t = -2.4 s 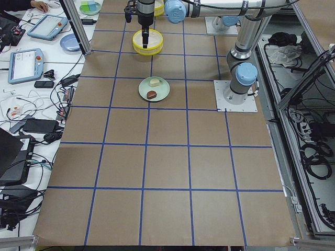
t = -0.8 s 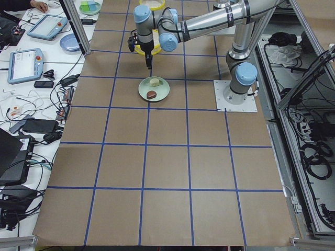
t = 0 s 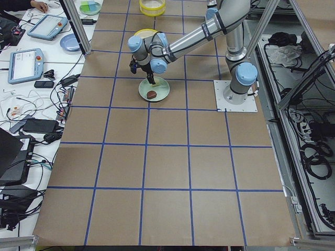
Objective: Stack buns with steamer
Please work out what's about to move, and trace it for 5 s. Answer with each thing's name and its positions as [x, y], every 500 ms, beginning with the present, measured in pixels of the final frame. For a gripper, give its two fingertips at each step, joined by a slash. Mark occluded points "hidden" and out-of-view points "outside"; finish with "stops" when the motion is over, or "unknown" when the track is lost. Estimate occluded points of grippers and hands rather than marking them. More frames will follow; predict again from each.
pale yellow bun: [154, 82] [154, 82] [151, 77] [146, 60] hidden hidden hidden hidden hidden [148, 42] hidden
yellow steamer tier: [152, 7] [152, 7] [153, 6] [154, 5] [154, 3] [153, 2] [152, 2] [150, 3] [149, 5] [148, 11] [148, 19]
robot's left gripper: [154, 83]/[154, 73] [156, 88]/[154, 78] [151, 83]/[151, 80] [146, 64]/[145, 62] [143, 43]/[143, 42] [147, 40]/[146, 39] [150, 43]/[147, 37] [149, 45]/[145, 33] [144, 43]/[140, 31] [139, 53]/[137, 42] [140, 74]/[140, 62]
robot's right gripper: outside outside [154, 1]/outside [153, 0]/outside outside outside outside outside outside [150, 4]/[150, 3] [151, 15]/[152, 14]

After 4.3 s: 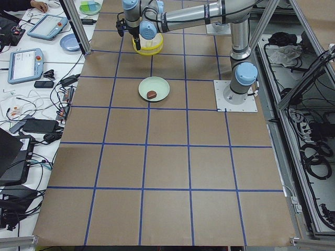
brown bun: [152, 95] [152, 95] [152, 95] [152, 95] [151, 94] [148, 86] [144, 77] [142, 62] [143, 40] [144, 33] [144, 30]
yellow steamer tier: [149, 9] [148, 17] [147, 23] [147, 27] [146, 31] [146, 32] stops
robot's left gripper: [139, 49]/[136, 38] [138, 67]/[138, 55] [147, 85]/[146, 74] [153, 95]/[152, 84] [154, 99]/[154, 89] [153, 97]/[153, 94] [146, 85]/[146, 83] [143, 62]/[143, 60] [145, 41]/[144, 40] [144, 33]/[144, 32] [146, 31]/[145, 29]
robot's right gripper: [149, 1]/[150, 0] [151, 13]/[151, 12] [151, 19]/[152, 19] [150, 23]/[150, 22] [150, 25]/[150, 25] [150, 27]/[151, 26] [151, 27]/[151, 26] [151, 27]/[151, 27] [151, 27]/[151, 26] [147, 20]/[149, 16] outside

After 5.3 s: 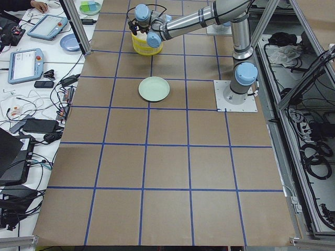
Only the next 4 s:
robot's left gripper: [147, 33]/[145, 28] [149, 35]/[142, 23] [144, 41]/[140, 30] [142, 52]/[140, 41] [147, 56]/[146, 45] [149, 55]/[149, 45] [151, 57]/[150, 47] [151, 60]/[150, 50] [150, 61]/[150, 50]

